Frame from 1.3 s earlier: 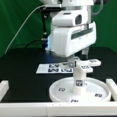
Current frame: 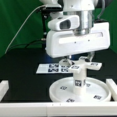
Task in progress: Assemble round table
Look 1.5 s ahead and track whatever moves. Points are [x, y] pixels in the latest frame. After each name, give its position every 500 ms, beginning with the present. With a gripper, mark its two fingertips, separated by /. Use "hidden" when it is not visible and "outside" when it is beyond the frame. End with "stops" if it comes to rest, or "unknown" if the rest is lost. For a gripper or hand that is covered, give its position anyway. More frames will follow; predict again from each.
gripper: [74, 68]/[86, 65] [73, 67]/[87, 66] [73, 66]/[87, 67] [72, 62]/[91, 64]

